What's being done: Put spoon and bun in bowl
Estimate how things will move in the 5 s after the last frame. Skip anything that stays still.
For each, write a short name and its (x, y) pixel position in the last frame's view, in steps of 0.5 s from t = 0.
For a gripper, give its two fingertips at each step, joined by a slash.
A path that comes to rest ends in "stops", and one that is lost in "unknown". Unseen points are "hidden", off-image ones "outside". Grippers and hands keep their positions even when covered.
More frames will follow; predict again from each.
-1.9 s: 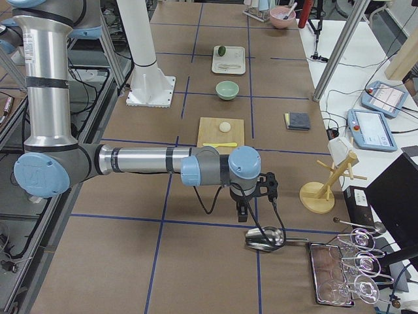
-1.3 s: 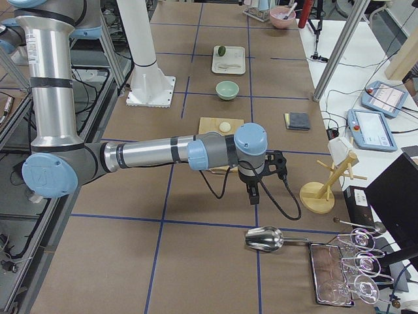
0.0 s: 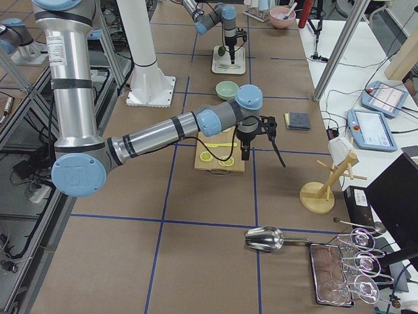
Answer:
round white bun: (225, 127) (225, 127) (225, 127) (225, 127) (225, 127) (225, 127) (225, 127) (225, 127) (226, 127) (232, 124) (236, 120)
white spoon: (228, 66) (228, 66) (228, 66) (228, 66) (230, 64) (233, 60) (236, 57) (237, 55) (237, 57) (235, 66) hidden
robot's left gripper: (232, 55)/(233, 62) (230, 60)/(231, 67) (230, 62)/(231, 68) (231, 64)/(231, 67) (233, 62)/(233, 63) (238, 52)/(238, 53) (240, 54)/(240, 55) (240, 54)/(240, 56) (239, 57)/(239, 58) (237, 66)/(238, 67) (235, 79)/(236, 80)
robot's right gripper: (244, 140)/(245, 159) (242, 130)/(241, 147) (240, 126)/(239, 142) (239, 125)/(239, 142) (237, 122)/(237, 138) (230, 112)/(229, 126) (225, 117)/(224, 129) (225, 121)/(224, 131) (226, 127)/(226, 129) (231, 122)/(231, 124) (236, 119)/(236, 120)

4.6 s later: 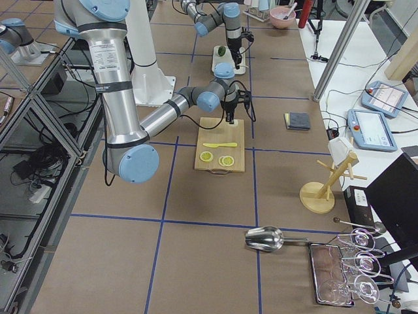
round white bun: (233, 123) (236, 120) (236, 118) (236, 116) (233, 103) (230, 92) (228, 88) (227, 87) (226, 89) (226, 91) (226, 93)
white spoon: (235, 67) hidden hidden hidden (234, 86) stops
robot's left gripper: (237, 68)/(238, 69) (235, 80)/(235, 81) (232, 82)/(233, 84) (232, 77)/(237, 82) (237, 60)/(241, 66) (241, 40)/(243, 46) (246, 26)/(247, 34) (248, 22)/(248, 30) (248, 22)/(248, 30) (248, 21)/(248, 30) (251, 9)/(249, 18)
robot's right gripper: (232, 121)/(232, 123) (236, 119)/(236, 120) (236, 117)/(236, 119) (237, 115)/(236, 117) (234, 103)/(233, 105) (229, 90)/(229, 92) (227, 86)/(227, 87) (227, 81)/(226, 88) (228, 76)/(226, 87) (229, 74)/(227, 85) (230, 79)/(230, 90)

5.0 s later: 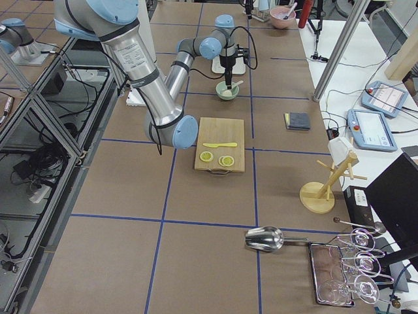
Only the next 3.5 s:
robot's left gripper: (251, 10)/(249, 18) outside outside outside outside stops
robot's right gripper: (230, 78)/(229, 89) (239, 108)/(241, 121) (242, 160)/(248, 179) (240, 188)/(246, 209) (240, 191)/(244, 213) (240, 187)/(242, 210) (239, 189)/(242, 211) (239, 190)/(241, 213)

